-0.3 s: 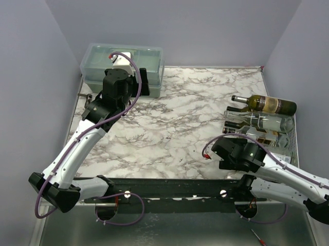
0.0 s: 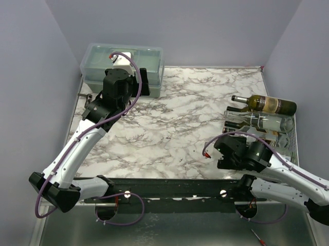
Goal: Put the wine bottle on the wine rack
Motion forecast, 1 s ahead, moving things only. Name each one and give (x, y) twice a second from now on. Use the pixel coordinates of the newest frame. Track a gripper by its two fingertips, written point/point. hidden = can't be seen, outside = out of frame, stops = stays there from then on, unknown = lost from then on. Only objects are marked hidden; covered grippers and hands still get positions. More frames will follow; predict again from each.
robot's left gripper: (126, 81)/(147, 81) (126, 81)/(147, 81) (123, 75)/(145, 74)
robot's right gripper: (235, 159)/(237, 141) (215, 136)/(228, 117) (227, 97)/(252, 88)

